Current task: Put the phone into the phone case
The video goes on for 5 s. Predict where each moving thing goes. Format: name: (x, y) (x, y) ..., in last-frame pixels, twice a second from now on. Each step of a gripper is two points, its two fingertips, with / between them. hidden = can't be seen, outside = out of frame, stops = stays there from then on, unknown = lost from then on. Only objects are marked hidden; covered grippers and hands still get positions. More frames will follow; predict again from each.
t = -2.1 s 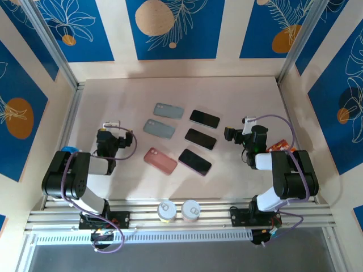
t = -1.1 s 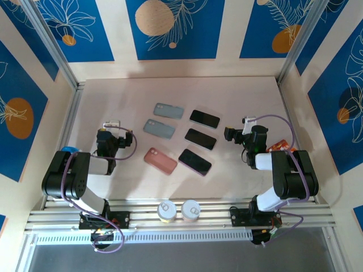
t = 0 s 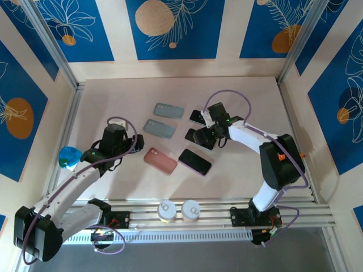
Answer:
robot's left gripper: (124, 141)/(140, 139) (122, 144)/(140, 142) (121, 143)/(140, 141) (120, 144)/(139, 141) (119, 145)/(138, 142) (118, 145)/(138, 142) (118, 145)/(138, 143) (119, 145)/(138, 143) (125, 145)/(139, 144) (136, 146)/(147, 146) (141, 144)/(150, 143)
robot's right gripper: (199, 138)/(215, 131) (196, 143)/(211, 133) (195, 142)/(209, 132) (196, 145)/(209, 134) (195, 144)/(208, 133) (195, 143)/(209, 135) (194, 146)/(211, 140) (195, 147)/(210, 138) (195, 145)/(208, 136) (195, 145)/(206, 137) (196, 144)/(205, 137)

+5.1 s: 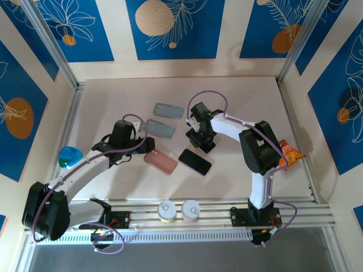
black smartphone: (201, 140) (197, 138) (192, 140) (192, 140) (192, 140) (191, 141) (188, 135) (187, 126) (191, 125) (193, 124) (194, 123)
robot's left gripper: (144, 144)/(154, 143) (160, 143)/(170, 142) (174, 138)/(182, 137) (181, 137)/(187, 135) (183, 138)/(187, 137) (188, 136)/(188, 136) (183, 130)/(183, 129) (180, 125)/(181, 125) (185, 123)/(186, 123) stops
robot's right gripper: (196, 143)/(205, 136) (192, 142)/(200, 135) (188, 144)/(196, 136) (187, 144)/(194, 137) (186, 144)/(194, 137) (188, 145)/(195, 137) (195, 139)/(207, 135) (201, 133)/(207, 137) (200, 127)/(202, 131) (199, 125)/(200, 128) (200, 124)/(200, 125)

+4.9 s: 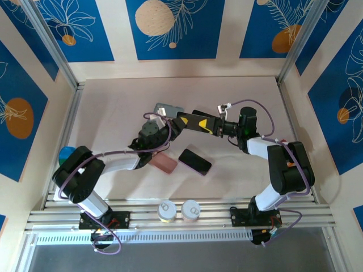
black smartphone: (194, 122) (194, 125) (197, 128) (198, 129) (195, 126) (194, 125) (197, 129) (192, 129) (184, 131) (180, 131) (179, 130)
gray-blue phone case: hidden hidden hidden (159, 129) (159, 129) (161, 130) (171, 132) stops
robot's left gripper: (186, 121)/(187, 121) (184, 127)/(188, 123) (163, 124)/(170, 120) (138, 125)/(148, 120) (143, 118)/(151, 115) (147, 125)/(155, 123) (158, 131)/(166, 129) (152, 131)/(159, 128) (151, 133)/(156, 130) stops
robot's right gripper: (200, 124)/(200, 125) (199, 126)/(199, 127) (204, 127)/(205, 127) (200, 129)/(201, 129) (198, 124)/(198, 124) (198, 125)/(199, 125) (201, 129)/(202, 130) (196, 133)/(197, 133) (185, 128)/(186, 128) (183, 130)/(183, 131) (183, 129)/(183, 130)

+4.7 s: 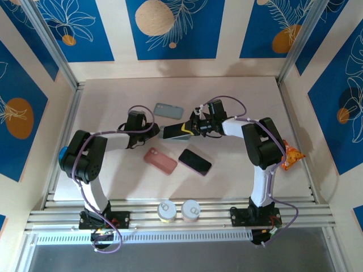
robot's left gripper: (152, 132)/(157, 129) (154, 131)/(159, 129) (156, 130)/(161, 127) (158, 129)/(163, 126) (158, 129)/(163, 126) (159, 129)/(163, 126) (159, 129)/(163, 126) (163, 130)/(167, 127) (165, 130)/(170, 128) stops
robot's right gripper: (182, 129)/(183, 130) (184, 128)/(184, 129) (183, 128)/(184, 128) (181, 127)/(182, 128) (178, 127)/(178, 127) (176, 127)/(177, 127) (176, 127)/(177, 128) (177, 132)/(182, 135) (178, 132)/(186, 136) (180, 131)/(189, 136) (182, 133)/(192, 137)

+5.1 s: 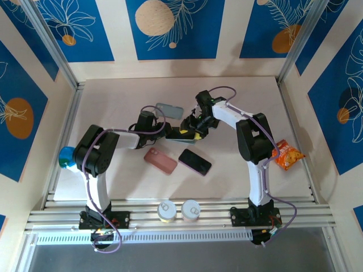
robot's left gripper: (167, 131)/(171, 128) (167, 131)/(171, 128) (167, 131)/(171, 129) (166, 131)/(170, 129) (167, 127)/(170, 126) (174, 129)/(178, 128) (176, 125)/(179, 124) (175, 128)/(179, 127) (173, 131)/(176, 130) stops
robot's right gripper: (182, 133)/(192, 137) (184, 133)/(194, 138) (186, 134)/(197, 139) (188, 129)/(199, 134) (198, 137)/(198, 137) (194, 141)/(194, 141) stops

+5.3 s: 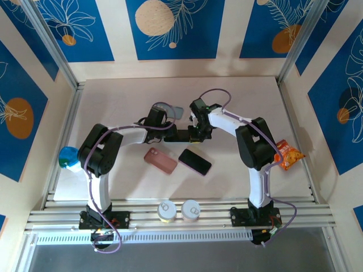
black smartphone: (179, 136) (179, 136) (178, 137) (177, 138) (178, 138) (177, 138) (177, 138) (177, 138) (176, 137) (171, 132) (165, 130)
gray-blue phone case: (179, 137) (179, 137) (178, 138) (177, 138) (178, 138) (177, 138) (177, 138) (177, 138) (176, 137) (171, 132) (165, 131)
robot's left gripper: (172, 132)/(176, 131) (171, 132)/(175, 131) (172, 132)/(175, 131) (170, 130)/(173, 129) (166, 134)/(170, 133) (166, 137)/(170, 136) (166, 138)/(169, 136) (166, 137)/(169, 136) (166, 137)/(170, 135) (164, 122)/(167, 121) (149, 118)/(152, 116)
robot's right gripper: (193, 143)/(193, 143) (192, 144)/(192, 144) (191, 145)/(191, 145) (190, 133)/(190, 133) (192, 130)/(192, 130) (193, 134)/(193, 134) (193, 135)/(193, 135) (191, 138)/(191, 138) (188, 139)/(188, 139) (177, 139)/(177, 139) (166, 137)/(166, 137)

